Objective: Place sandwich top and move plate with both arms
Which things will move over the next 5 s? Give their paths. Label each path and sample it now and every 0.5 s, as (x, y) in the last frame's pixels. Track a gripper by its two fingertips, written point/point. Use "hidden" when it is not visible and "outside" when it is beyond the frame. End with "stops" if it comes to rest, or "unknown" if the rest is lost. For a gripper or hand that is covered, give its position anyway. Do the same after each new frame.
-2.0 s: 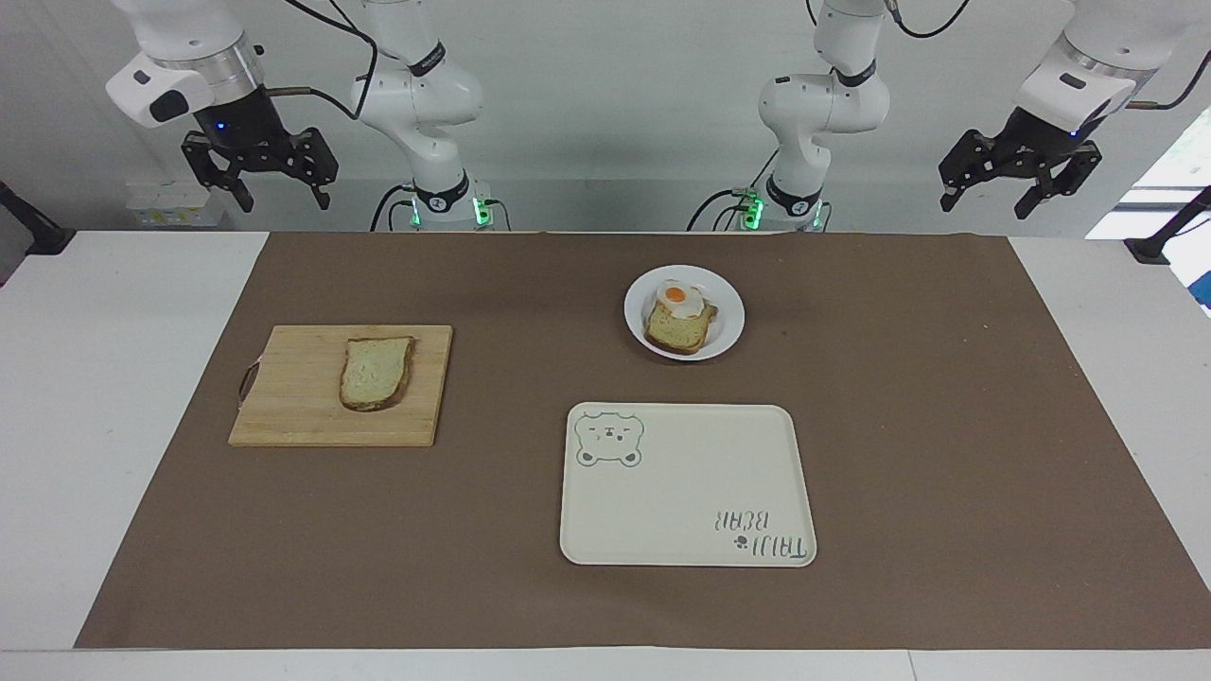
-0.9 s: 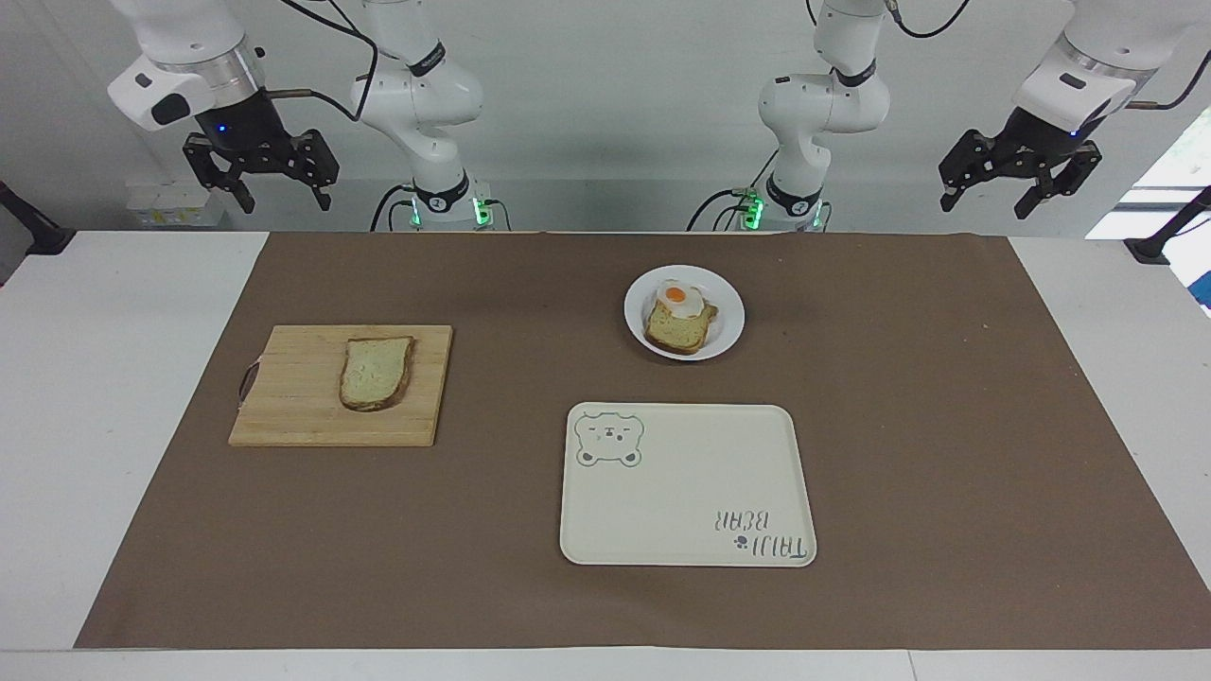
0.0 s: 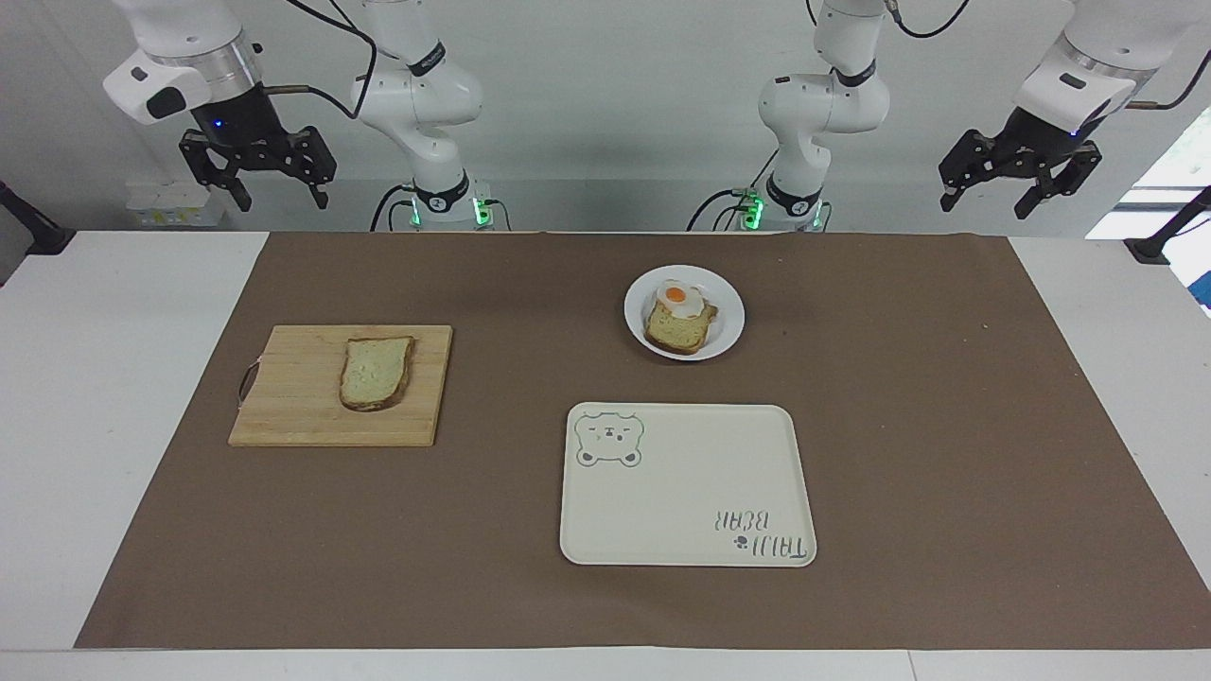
robot's right gripper: (249, 205)/(320, 204) (250, 221)/(322, 219) (258, 251)/(327, 249) (270, 286)/(335, 285) (268, 317)/(329, 315) (292, 352)/(345, 350) (310, 371)/(358, 371) (320, 372)/(365, 372) (335, 374)/(365, 374) (347, 375)/(357, 375) (349, 375)/(354, 375)

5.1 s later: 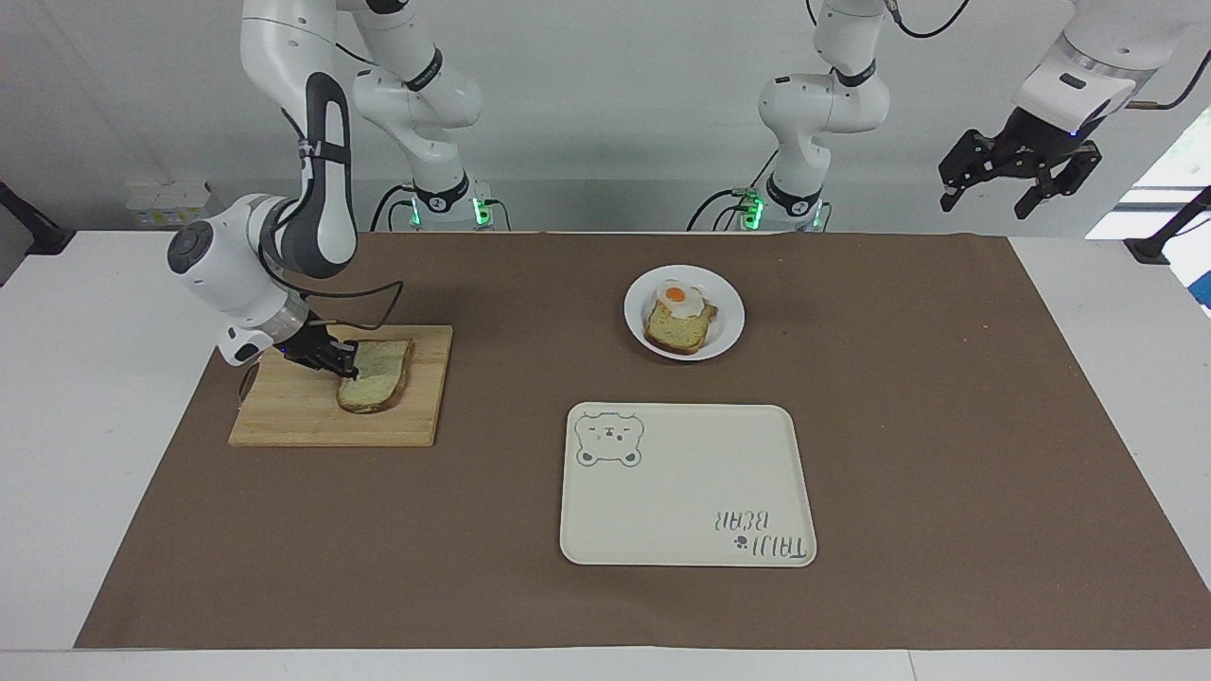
plain bread slice: (375, 375) (369, 366) (359, 336) (342, 291) (344, 273) (425, 276) (536, 272) (618, 281) (688, 294) (702, 305) (696, 310)
robot's right gripper: (348, 376)/(353, 376) (341, 366)/(346, 365) (332, 338)/(337, 337) (309, 293)/(315, 292) (314, 274)/(320, 273) (398, 278)/(404, 277) (507, 270)/(513, 269) (601, 269)/(607, 268) (667, 290)/(673, 290) (676, 307)/(682, 306) (668, 311)/(673, 310)

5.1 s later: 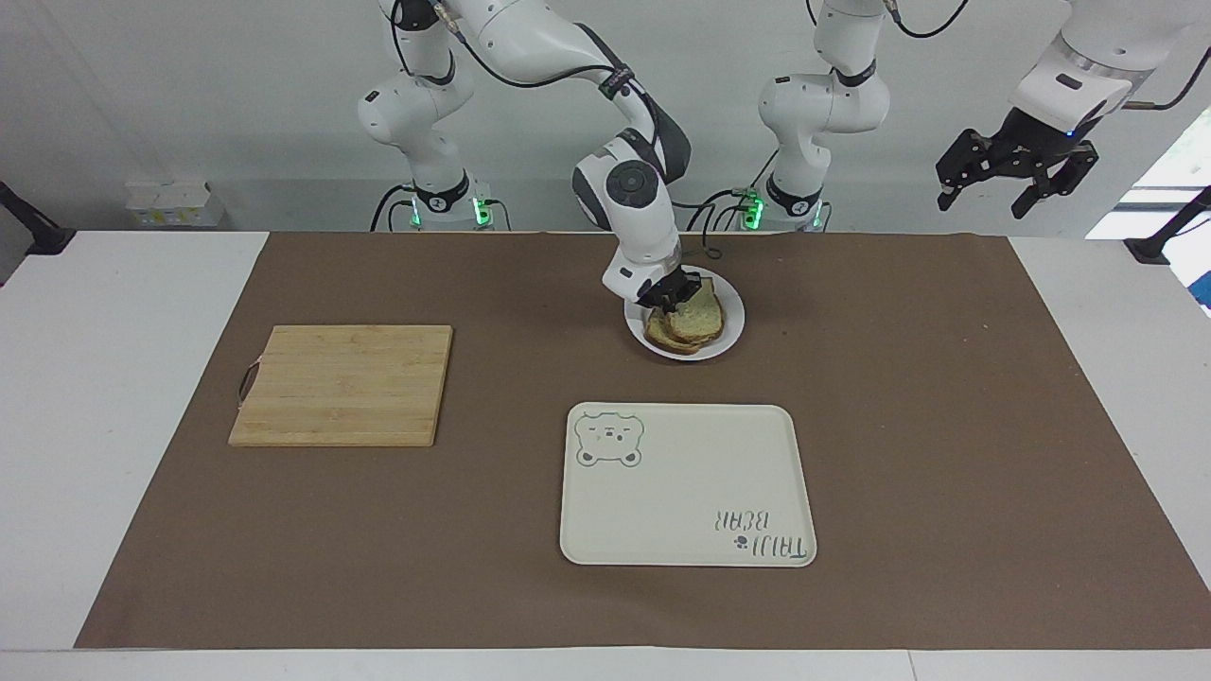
robot's left gripper: (947, 205)/(1016, 211) (946, 205)/(1015, 212) (942, 205)/(1010, 213) (924, 203)/(986, 216) (851, 243)/(894, 266) (798, 283)/(826, 308) (771, 295)/(788, 320) (750, 304)/(760, 327) (732, 306)/(738, 323) (729, 315)/(730, 316) (734, 318)/(735, 319)
robot's right gripper: (667, 312)/(672, 311) (662, 315)/(674, 314) (646, 314)/(693, 308) (592, 303)/(644, 298) (528, 294)/(584, 294) (445, 284)/(502, 286) (367, 270)/(426, 271) (333, 264)/(393, 266) (323, 267)/(384, 266) (277, 268)/(338, 269) (240, 242)/(309, 245)

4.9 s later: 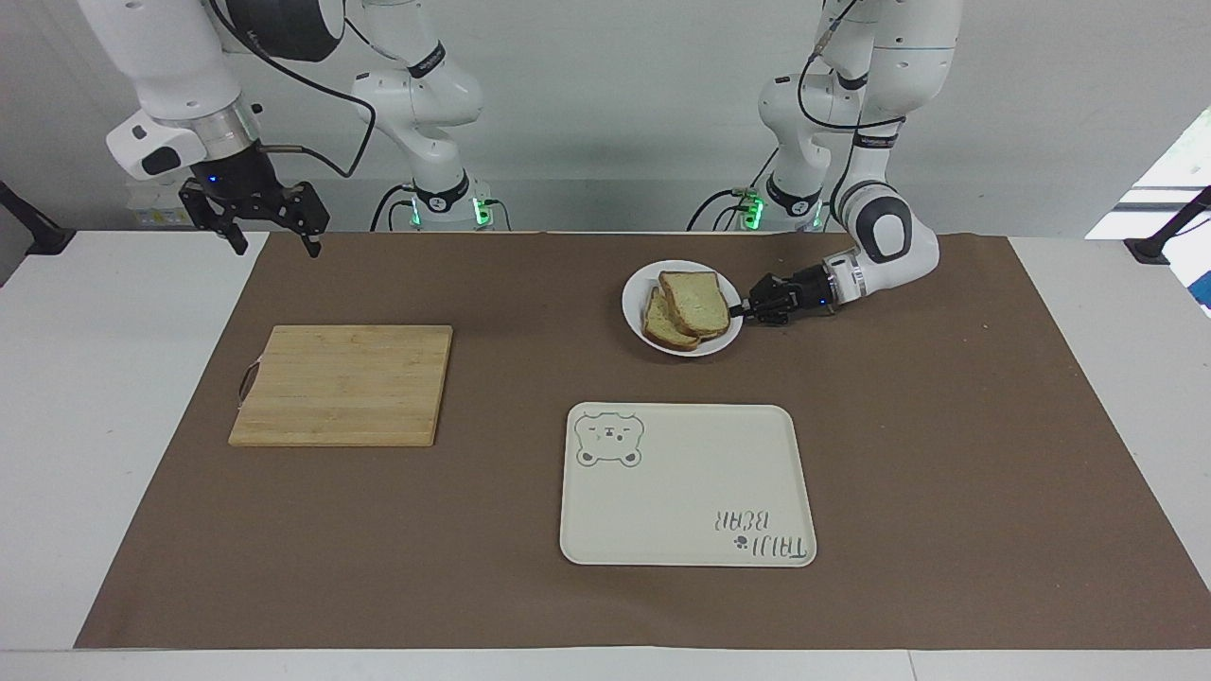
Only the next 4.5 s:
plain bread slice: (694, 303) (717, 329) (737, 376) (730, 442) (698, 465) stops
white round plate: (681, 308) (703, 335) (722, 382) (715, 451) (684, 472) stops
sandwich base bread slice: (679, 318) (701, 346) (720, 396) (713, 468) (680, 487) stops
robot's left gripper: (732, 317)/(733, 318) (756, 333)/(756, 335) (788, 388)/(788, 390) (778, 453)/(778, 453) (745, 472)/(746, 472) (747, 465)/(764, 474) (800, 439)/(849, 463) (896, 346)/(963, 366) (966, 256)/(1042, 271) (956, 212)/(1026, 221)
robot's right gripper: (244, 248)/(312, 251) (228, 201)/(303, 203) (241, 193)/(316, 195) (252, 197)/(325, 198) stops

